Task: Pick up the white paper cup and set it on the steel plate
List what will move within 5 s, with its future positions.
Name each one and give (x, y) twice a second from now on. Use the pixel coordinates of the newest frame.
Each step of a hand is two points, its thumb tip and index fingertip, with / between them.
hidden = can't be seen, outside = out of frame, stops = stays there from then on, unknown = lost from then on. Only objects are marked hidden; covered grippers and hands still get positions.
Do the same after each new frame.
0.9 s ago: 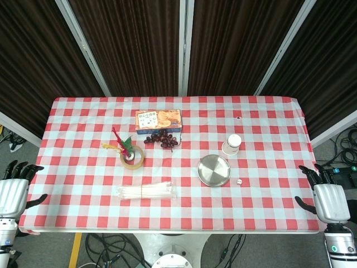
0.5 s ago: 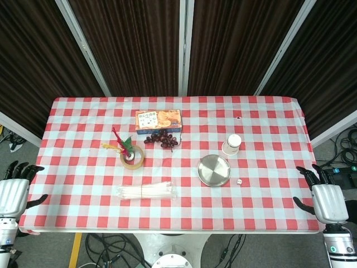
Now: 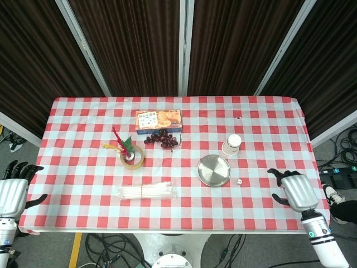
small white die: (239, 181) (239, 181) (239, 181) (239, 181) (227, 174) (210, 168) (204, 167) (205, 169) (205, 169) (205, 169) hidden
white paper cup: (231, 145) (231, 145) (231, 145) (231, 145) (231, 145) (231, 145) (231, 145) (231, 145) (231, 145) (230, 143) (214, 157)
right robot hand: (272, 194)/(267, 171) (255, 190)/(250, 175) (243, 185)/(239, 178) (240, 184)/(236, 179) (228, 176)/(224, 171) (221, 176)/(210, 156) (232, 165)/(225, 138) (242, 154)/(240, 127) (233, 151)/(232, 130) (231, 148)/(229, 132) (216, 163)/(211, 147)

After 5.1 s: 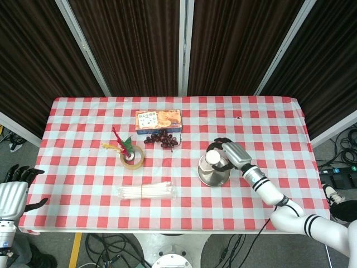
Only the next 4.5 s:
white paper cup: (210, 161) (208, 166) (214, 166) (216, 167) (215, 166) (214, 167) (211, 173) (211, 175) (213, 171) (225, 150)
right robot hand: (213, 166)/(207, 151) (210, 172)/(204, 157) (216, 172)/(210, 157) (219, 172)/(212, 158) (217, 172)/(212, 157) (216, 173)/(210, 158) (213, 179)/(206, 165) (213, 181)/(206, 167) (215, 177)/(208, 162) (227, 156)/(223, 141)

